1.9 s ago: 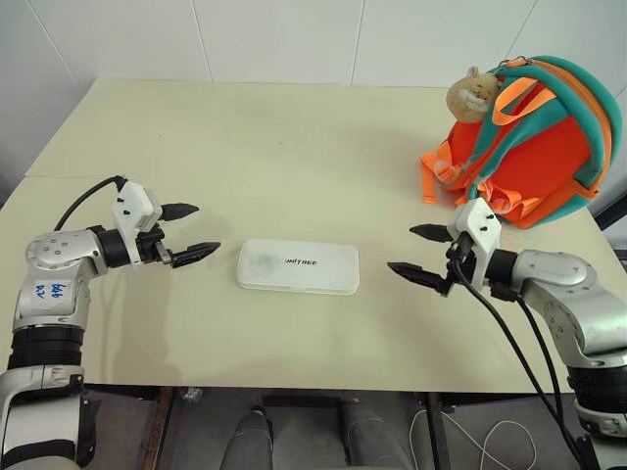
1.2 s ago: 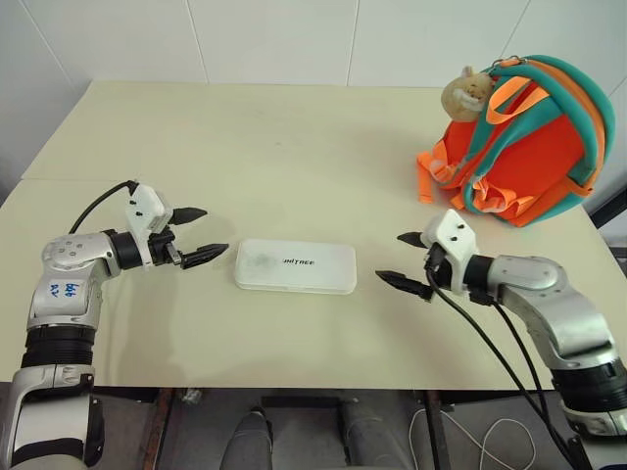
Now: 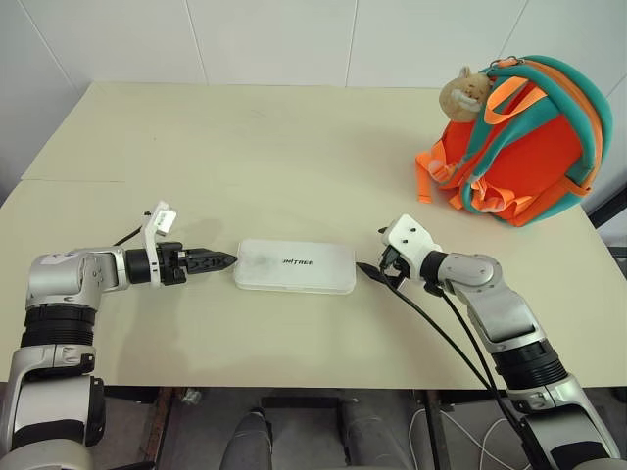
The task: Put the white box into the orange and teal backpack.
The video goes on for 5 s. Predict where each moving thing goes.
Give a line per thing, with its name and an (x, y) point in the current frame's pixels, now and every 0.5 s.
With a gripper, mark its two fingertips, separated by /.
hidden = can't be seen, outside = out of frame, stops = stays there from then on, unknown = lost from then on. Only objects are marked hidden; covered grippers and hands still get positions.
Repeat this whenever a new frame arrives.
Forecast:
white box: (297, 266) (297, 266) (299, 265) (308, 267) (312, 265) (307, 248) (298, 225) (298, 209) (297, 205) (294, 203) (260, 177)
orange and teal backpack: (530, 146) (530, 146) (530, 146) (530, 146) (530, 146) (530, 146) (530, 146) (530, 146) (529, 141) (526, 135) (488, 142)
beige plush zipper charm: (471, 98) (471, 98) (471, 98) (471, 98) (471, 98) (471, 98) (471, 98) (471, 98) (469, 94) (463, 90) (419, 97)
left gripper: (220, 257)/(237, 258) (238, 260)/(252, 252) (247, 262)/(261, 254) (254, 265)/(264, 259) (256, 264)/(264, 258) (249, 246)/(257, 239) (239, 224)/(246, 215) (237, 213)/(243, 204) (236, 211)/(242, 202) (232, 211)/(237, 201) (202, 189)/(204, 178)
right gripper: (378, 231)/(356, 263) (374, 227)/(354, 261) (378, 226)/(359, 259) (387, 223)/(366, 255) (396, 221)/(374, 251) (414, 224)/(390, 243) (438, 225)/(412, 229) (500, 174)/(478, 161) (495, 137)/(478, 124) (480, 131)/(475, 117) (442, 110)/(437, 101)

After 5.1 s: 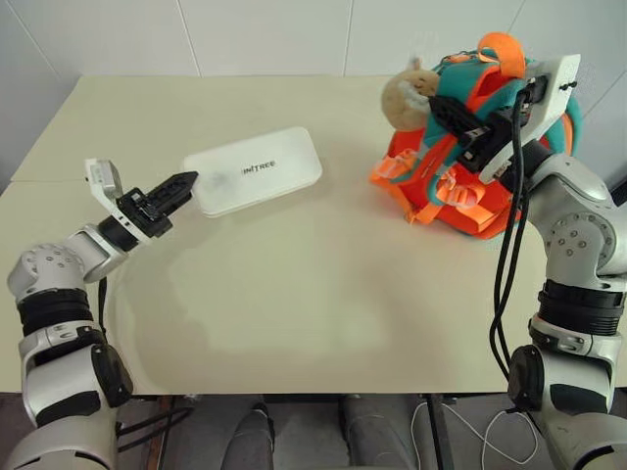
white box: (254, 171) (249, 168) (247, 173) (231, 157) (230, 152) (219, 135) (245, 151) (295, 173) (361, 196) hidden hidden
orange and teal backpack: (480, 143) (402, 184) (400, 211) (403, 209) (404, 210) (404, 210) (406, 209) (405, 208) (403, 209) (413, 206) (409, 205)
beige plush zipper charm: (410, 99) (321, 184) (324, 220) (346, 223) (346, 224) (348, 224) (348, 224) (344, 221) (338, 220) (346, 210) (341, 212)
left gripper: (196, 184)/(198, 173) (193, 181)/(195, 170) (191, 184)/(194, 173) (163, 164)/(167, 153) (147, 145)/(156, 142) (118, 122)/(129, 124) (150, 128)/(161, 139) (224, 142)/(232, 164) (320, 163)/(324, 187) (362, 164)/(359, 188) (287, 133)/(300, 178)
right gripper: (434, 106)/(429, 98) (366, 194)/(360, 190) (377, 245)/(370, 246) (394, 241)/(388, 241) (392, 242)/(386, 243) (393, 241)/(387, 242) (394, 241)/(388, 242) (390, 242)/(384, 243) (385, 242)/(379, 243) stops

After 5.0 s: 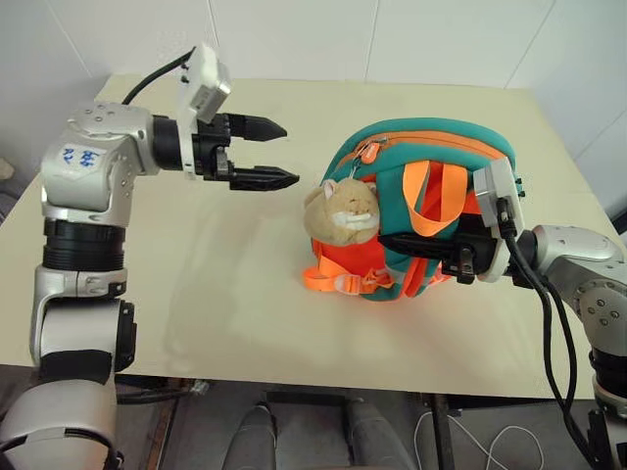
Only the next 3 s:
beige plush zipper charm: (341, 212) (340, 212) (338, 223) (296, 175) (288, 193) (288, 226) (288, 239)
left gripper: (287, 133)/(300, 178) (346, 173)/(356, 228) (339, 195)/(353, 222) (302, 145)/(311, 158) (292, 167)/(302, 179) (293, 204)/(302, 216) (292, 219)/(302, 231)
right gripper: (384, 239)/(378, 240) (382, 238)/(376, 239) (383, 243)/(377, 244) (385, 245)/(379, 246) (386, 247)/(380, 248) (387, 250)/(382, 251) (392, 254)/(386, 255)

